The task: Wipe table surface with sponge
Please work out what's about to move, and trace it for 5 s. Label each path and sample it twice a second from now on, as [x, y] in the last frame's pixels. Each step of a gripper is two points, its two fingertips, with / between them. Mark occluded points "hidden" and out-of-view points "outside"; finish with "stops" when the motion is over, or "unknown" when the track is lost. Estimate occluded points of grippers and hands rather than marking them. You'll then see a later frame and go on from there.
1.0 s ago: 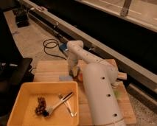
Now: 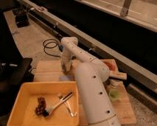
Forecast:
blue sponge: [66, 78] [68, 78] [69, 77] stops
robot's right gripper: [64, 69]/[63, 68] [60, 75]/[60, 75] [68, 77]/[68, 76] [71, 73]/[70, 72] [65, 70]/[65, 70] [64, 72]/[63, 72] [68, 75]/[67, 75] [72, 73]/[71, 73] [67, 71]/[67, 70] [62, 72]/[61, 71] [65, 76]/[64, 75]

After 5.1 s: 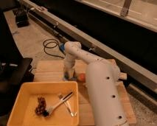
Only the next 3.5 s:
robot's right gripper: [66, 76]/[66, 75] [71, 74]/[70, 74] [66, 71]/[65, 71] [60, 73]/[59, 72] [63, 77]/[62, 77] [70, 75]/[69, 74] [68, 71]/[67, 71] [63, 70]/[62, 70]

